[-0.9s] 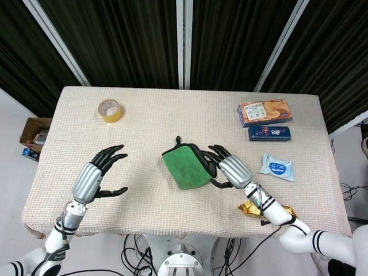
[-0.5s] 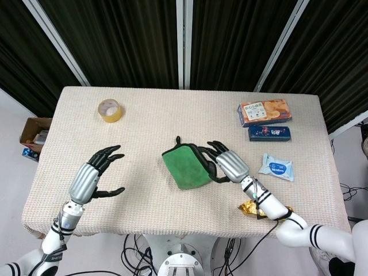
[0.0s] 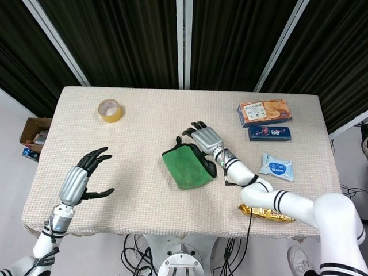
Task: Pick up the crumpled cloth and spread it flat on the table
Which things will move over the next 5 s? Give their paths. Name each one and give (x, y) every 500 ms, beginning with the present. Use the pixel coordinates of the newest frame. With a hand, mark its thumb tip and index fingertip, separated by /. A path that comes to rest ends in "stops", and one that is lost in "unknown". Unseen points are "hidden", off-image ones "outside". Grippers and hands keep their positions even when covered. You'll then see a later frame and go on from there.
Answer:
green and grey cloth: (188, 166) (188, 166) (187, 166) (178, 154) (175, 161) (174, 172) (173, 175) (173, 176) (175, 168) (167, 143) (160, 123)
left robot hand: (114, 189)/(112, 156) (112, 190)/(111, 157) (112, 190)/(110, 157) (103, 183)/(100, 150) (107, 172)/(107, 140) (133, 164)/(140, 138) (158, 166)/(165, 151) (157, 166)/(162, 154) (148, 156)/(151, 145) (126, 127)/(126, 120) (108, 120)/(108, 115)
right robot hand: (195, 151)/(183, 134) (190, 152)/(182, 141) (185, 149)/(179, 143) (164, 139)/(159, 136) (164, 153)/(158, 152) (168, 169)/(162, 169) (166, 174)/(160, 174) (165, 175)/(159, 175) (178, 163)/(172, 157) (187, 129)/(181, 124) (192, 117)/(188, 113)

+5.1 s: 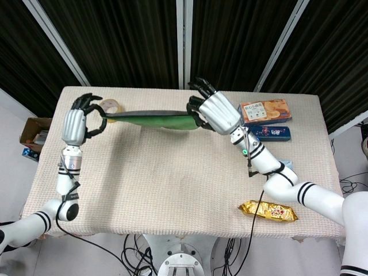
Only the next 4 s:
green and grey cloth: (159, 120) (159, 148) (159, 156) (163, 166) stops
left robot hand: (105, 120)/(105, 115) (110, 165)/(110, 160) (107, 178)/(111, 170) (102, 186)/(108, 165) (105, 188)/(111, 167) (128, 190)/(137, 179) (123, 195)/(131, 183) (115, 195)/(122, 183) (99, 179)/(105, 163)
right robot hand: (193, 116)/(189, 112) (191, 161)/(187, 156) (189, 181)/(183, 175) (195, 200)/(171, 185) (207, 181)/(184, 158) (223, 174)/(206, 147) (226, 175)/(211, 149) (229, 175)/(215, 148) (241, 171)/(231, 142)

